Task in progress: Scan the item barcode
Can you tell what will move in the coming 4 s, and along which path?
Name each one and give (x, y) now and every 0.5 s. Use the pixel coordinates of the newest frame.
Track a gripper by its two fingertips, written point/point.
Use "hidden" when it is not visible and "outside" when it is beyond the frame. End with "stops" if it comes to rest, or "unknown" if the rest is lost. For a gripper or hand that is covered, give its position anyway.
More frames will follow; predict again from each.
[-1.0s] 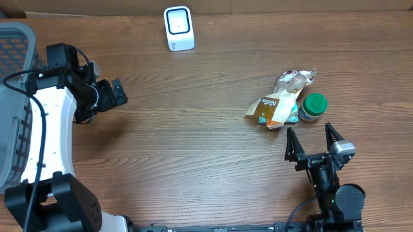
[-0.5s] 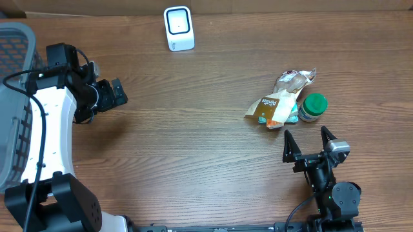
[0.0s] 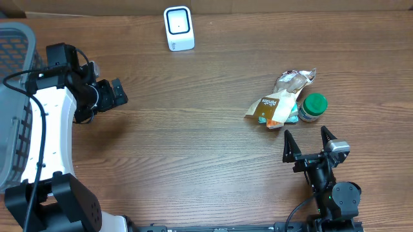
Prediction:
robot's left gripper: (98, 112)/(127, 98) (98, 112)/(126, 98) (91, 96)/(127, 88) (103, 106)/(141, 111) (112, 127)/(148, 134) (113, 131)/(148, 139) stops

